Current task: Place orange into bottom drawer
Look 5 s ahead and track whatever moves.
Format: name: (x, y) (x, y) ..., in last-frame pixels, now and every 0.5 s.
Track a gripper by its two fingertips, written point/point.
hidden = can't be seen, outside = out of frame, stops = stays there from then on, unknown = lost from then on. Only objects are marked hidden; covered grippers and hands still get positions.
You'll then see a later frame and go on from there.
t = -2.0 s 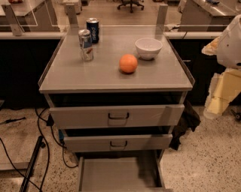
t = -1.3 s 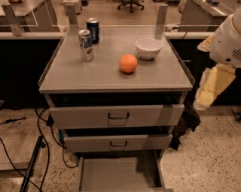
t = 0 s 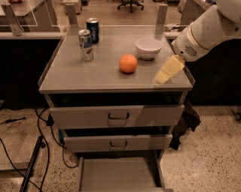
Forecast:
robot gripper: (156, 83)/(173, 44) (150, 81)/(170, 45) (140, 75)/(163, 43) (130, 72)/(154, 41) (122, 71)/(144, 41) (118, 71)/(141, 43) (114, 71)/(137, 44) (113, 74)/(135, 47) (113, 76)/(135, 50) (115, 73)/(130, 56) (117, 71)/(127, 59)

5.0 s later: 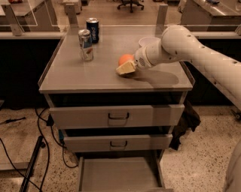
orange: (127, 63) (131, 60) (136, 58) (138, 59) (145, 63) (150, 80) (152, 103) (151, 108) (147, 123) (145, 132) (142, 142)
robot gripper: (117, 71)/(127, 59) (122, 69)/(131, 55) (129, 67)/(137, 52) (130, 68)/(139, 53) (137, 73)/(146, 55) (141, 91)/(150, 72) (141, 114)/(150, 94) (141, 119)/(149, 99) (139, 135)/(145, 114) (137, 143)/(143, 123) (135, 152)/(141, 133)

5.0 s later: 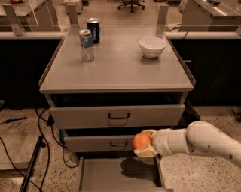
orange: (142, 142) (138, 156) (134, 169) (134, 171) (134, 172) (130, 172) (127, 172) (125, 172) (123, 172) (121, 172) (120, 173)
robot gripper: (135, 152)/(141, 133) (132, 166)/(137, 148) (128, 178)/(133, 162) (128, 180)/(134, 163) (128, 181)/(133, 165) (125, 181)/(129, 165) (122, 180)/(126, 165) (120, 180)/(124, 165) (118, 180)/(121, 165) (117, 180)/(119, 166) (116, 180)/(119, 166)

